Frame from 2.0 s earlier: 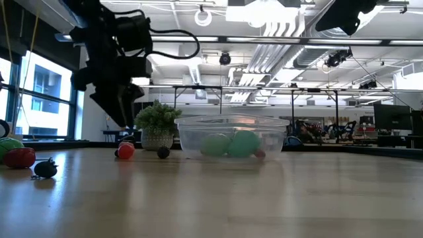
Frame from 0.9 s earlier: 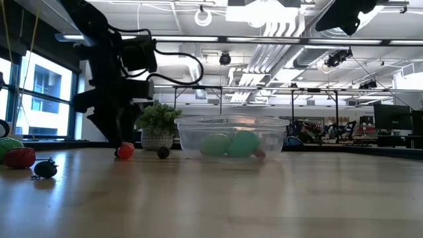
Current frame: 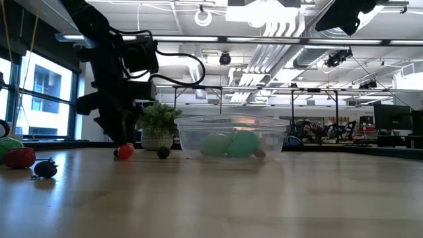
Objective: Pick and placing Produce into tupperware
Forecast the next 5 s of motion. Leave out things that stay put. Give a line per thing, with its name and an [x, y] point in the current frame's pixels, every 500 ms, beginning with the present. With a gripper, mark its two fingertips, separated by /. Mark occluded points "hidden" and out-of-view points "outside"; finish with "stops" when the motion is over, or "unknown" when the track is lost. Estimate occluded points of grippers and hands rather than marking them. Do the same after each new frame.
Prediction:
small pinkish-red berry: hidden hidden hidden hidden [134, 145] [189, 89] [203, 110] [215, 130] hidden hidden hidden
robot's left gripper: [133, 147]/[129, 148] [133, 147]/[128, 148] [133, 147]/[128, 149] [132, 147]/[128, 149] [137, 144]/[134, 145] [191, 88]/[189, 86] [219, 81]/[217, 80] [218, 125]/[214, 126] [216, 126]/[213, 127] [217, 121]/[212, 122] [192, 84]/[187, 83]

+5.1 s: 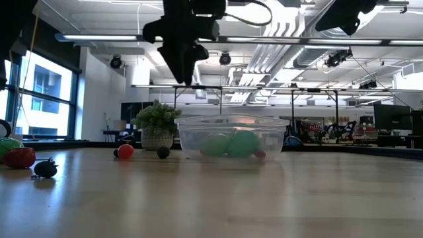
small dark berry: [118, 153] [118, 153] [118, 153] [118, 153] [118, 153] [118, 153] [118, 153] [117, 153] [117, 153] [123, 147] [158, 111]
robot's left gripper: [186, 84]/[180, 82] [145, 97]/[138, 96] [119, 130]/[110, 130] [121, 144]/[112, 146] [127, 145]/[118, 147] [129, 154]/[121, 157] [123, 157]/[114, 160] [121, 158]/[114, 160] [123, 157]/[120, 159] [127, 154]/[124, 155] [155, 126]/[152, 126]

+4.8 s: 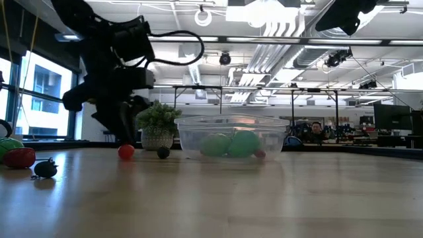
small dark berry: [131, 141] [190, 76] [221, 95] [224, 119] hidden hidden hidden hidden hidden hidden hidden
robot's left gripper: [137, 143]/[134, 144] [192, 82]/[190, 82] [227, 95]/[226, 95] [225, 124]/[223, 124] [224, 124]/[222, 125] [218, 110]/[214, 109] [178, 69]/[174, 68] [145, 97]/[142, 95] [128, 126]/[125, 125] [132, 142]/[127, 142] [137, 140]/[134, 141]

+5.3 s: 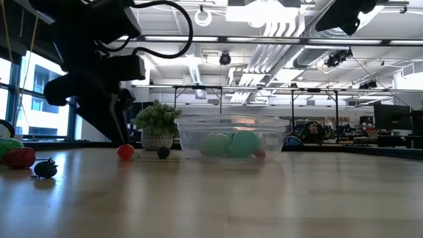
red cherry: [126, 151] [127, 151] [127, 151] [127, 152] [128, 152] [128, 152] [128, 152] [134, 144] [165, 104] [196, 72] [229, 51]
robot's left gripper: [133, 141]/[129, 143] [135, 142]/[131, 144] [135, 149]/[128, 152] [139, 153]/[133, 156] [138, 156]/[133, 159] [138, 157]/[134, 159] [139, 156]/[136, 158] [139, 156]/[137, 158] [165, 129]/[163, 129] [218, 40]/[218, 39] [234, 55]/[233, 54]

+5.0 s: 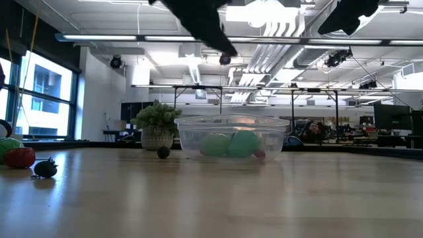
red cherry: [229, 51] [227, 116] [225, 131] [223, 135] stops
robot's left gripper: [234, 55]/[233, 54] [229, 123]/[227, 123] [229, 126]/[226, 127] [229, 123]/[225, 124] [205, 83]/[200, 81] [148, 73]/[134, 70] [72, 100]/[48, 96] [42, 115]/[7, 108] [31, 143]/outside [33, 149]/outside [16, 160]/outside

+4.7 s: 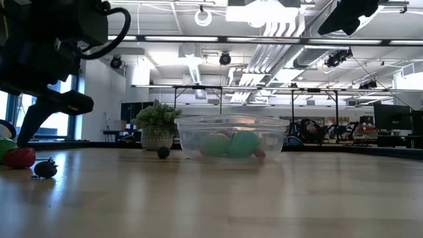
long green vegetable: [4, 149] [3, 150] [2, 150] [44, 149] [47, 149] [43, 150] [42, 150] [97, 110] [188, 30] [229, 69] [223, 122]
robot's left gripper: [29, 150]/outside [16, 163]/outside [24, 163]/outside [58, 155]/[33, 158] [67, 153]/[44, 157] [58, 158]/[40, 160] [57, 158]/[39, 161] [107, 127]/[95, 129] [204, 27]/[202, 26] [239, 67]/[237, 67] [228, 123]/[225, 123]

